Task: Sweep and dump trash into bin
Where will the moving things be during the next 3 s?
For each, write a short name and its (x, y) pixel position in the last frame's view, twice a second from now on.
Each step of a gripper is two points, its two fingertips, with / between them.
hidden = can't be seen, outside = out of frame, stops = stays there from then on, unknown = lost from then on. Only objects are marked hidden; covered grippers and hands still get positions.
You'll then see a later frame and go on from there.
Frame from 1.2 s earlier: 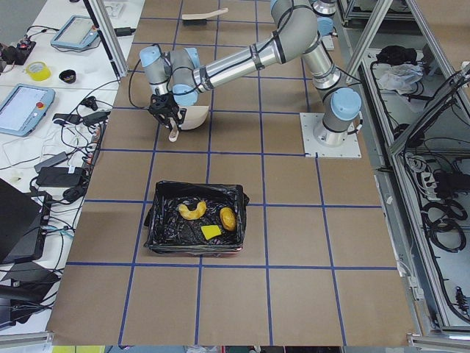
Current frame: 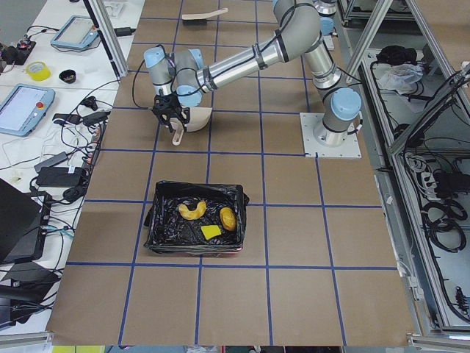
black robot gripper: (170, 131)/(185, 130) (156, 127)/(178, 128) (154, 120)/(173, 119) (157, 110)/(169, 105) (161, 100)/(166, 92) (173, 87)/(178, 76) (187, 74)/(192, 61)

